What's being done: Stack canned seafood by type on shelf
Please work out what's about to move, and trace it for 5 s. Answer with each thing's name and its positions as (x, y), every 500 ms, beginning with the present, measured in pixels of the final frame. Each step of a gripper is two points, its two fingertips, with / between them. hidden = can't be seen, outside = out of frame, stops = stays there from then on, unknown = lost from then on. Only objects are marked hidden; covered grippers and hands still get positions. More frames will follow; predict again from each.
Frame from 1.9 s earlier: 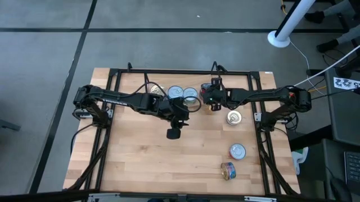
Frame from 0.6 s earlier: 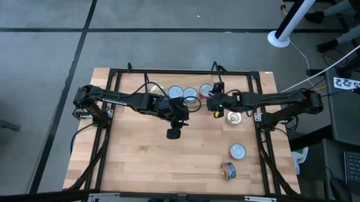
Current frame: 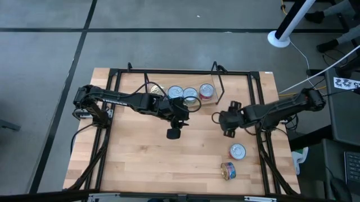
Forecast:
gold-lidded can with multicolored label: hidden (233, 118) (233, 117) (229, 120) (225, 123) (223, 123) (223, 123) (222, 123) stops
robot's right gripper: (223, 123)/(225, 114) (235, 127)/(237, 118) (236, 124)/(237, 119) (227, 126)/(227, 123) (222, 131)/(222, 131) (221, 132)/(221, 132) (221, 134)/(221, 134) (218, 127)/(218, 122) (221, 126)/(220, 114) (224, 122)/(222, 111) (223, 125)/(221, 114)

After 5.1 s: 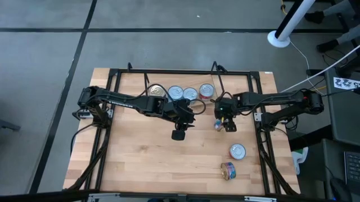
gold-lidded can with multicolored label: (220, 124) (221, 119) (219, 116) (219, 116) hidden (212, 116) (204, 117) (196, 115) (189, 114) stops
robot's left gripper: (195, 121)/(194, 126) (195, 121)/(194, 126) (195, 121)/(194, 126) (195, 121)/(194, 126) (195, 121)/(194, 126) (189, 118)/(188, 123) (179, 113)/(179, 119) (181, 111)/(180, 119) (186, 106)/(184, 118) (187, 108)/(185, 119) (186, 108)/(185, 116)
robot's right gripper: (222, 125)/(220, 114) (223, 124)/(221, 113) (220, 119)/(225, 110) (218, 119)/(225, 111) (219, 121)/(224, 114) (217, 120)/(220, 115) (203, 123)/(204, 116) (194, 119)/(194, 111) (190, 117)/(190, 109) stops

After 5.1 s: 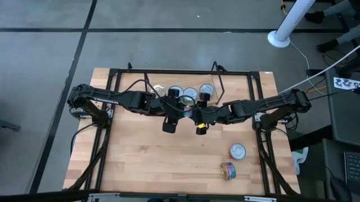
gold-lidded can with multicolored label: (187, 112) (178, 103) (169, 95) (160, 87) (159, 88) stops
robot's left gripper: (186, 108)/(185, 116) (185, 106)/(184, 114) (174, 95)/(174, 103) (159, 84)/(159, 91) (155, 84)/(155, 91) (157, 84)/(156, 92) (158, 85)/(158, 94) (160, 89)/(159, 99) (161, 88)/(160, 98) (162, 87)/(161, 97) (170, 100)/(171, 110)
robot's right gripper: (188, 115)/(189, 107) (188, 116)/(189, 105) (194, 115)/(195, 104) (207, 119)/(206, 108) (209, 121)/(207, 110) (209, 121)/(207, 110) (209, 121)/(207, 110) (209, 123)/(208, 111) (210, 126)/(208, 115) (210, 128)/(208, 117) (223, 139)/(221, 128)

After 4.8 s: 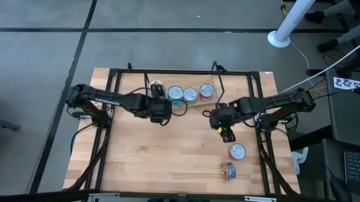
robot's left gripper: (164, 93)/(164, 103) (174, 110)/(176, 121) (175, 116)/(177, 127) (174, 116)/(177, 127) (174, 116)/(177, 127) (174, 116)/(177, 127) (174, 116)/(177, 127) (174, 117)/(177, 129) stops
robot's right gripper: (218, 133)/(215, 122) (228, 150)/(225, 139) (235, 167)/(229, 155) (234, 169)/(225, 163) (236, 166)/(226, 162) (235, 167)/(225, 164) (239, 169)/(229, 166) (237, 168)/(227, 165) (235, 170)/(226, 167) (233, 170)/(224, 167) (232, 173)/(223, 169)

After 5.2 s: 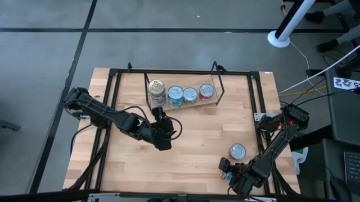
gold-lidded can with multicolored label: (227, 172) (213, 157) (199, 142) (179, 116) (160, 91) (158, 81) (157, 82) stops
robot's left gripper: (174, 119)/(176, 131) (174, 119)/(176, 131) (174, 120)/(176, 132) (162, 104)/(165, 117) (152, 86)/(158, 98) (152, 75)/(158, 86) (150, 73)/(156, 83) (150, 75)/(156, 85) stops
robot's right gripper: (232, 173)/(223, 169) (224, 167)/(219, 162) (208, 148)/(204, 141) (179, 117)/(177, 112) (165, 92)/(163, 86) (160, 82)/(159, 76) stops

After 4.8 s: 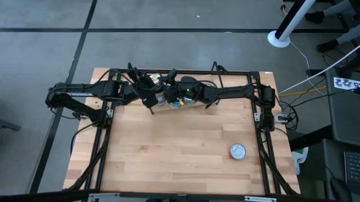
robot's left gripper: (151, 76)/(157, 86) (151, 76)/(157, 86) (151, 76)/(157, 86) (155, 79)/(161, 89) (155, 81)/(160, 91) (154, 80)/(159, 90) (154, 80)/(159, 90) (152, 81)/(157, 91) (153, 83)/(157, 93) (158, 88)/(163, 99) (172, 104)/(174, 116)
robot's right gripper: (159, 85)/(158, 79) (159, 87)/(158, 79) (158, 90)/(157, 81) (158, 90)/(157, 82) (158, 90)/(157, 82) (158, 90)/(157, 82) (158, 91)/(156, 82) (158, 96)/(155, 88) (163, 96)/(159, 89) (185, 101)/(182, 93) (218, 140)/(218, 128)

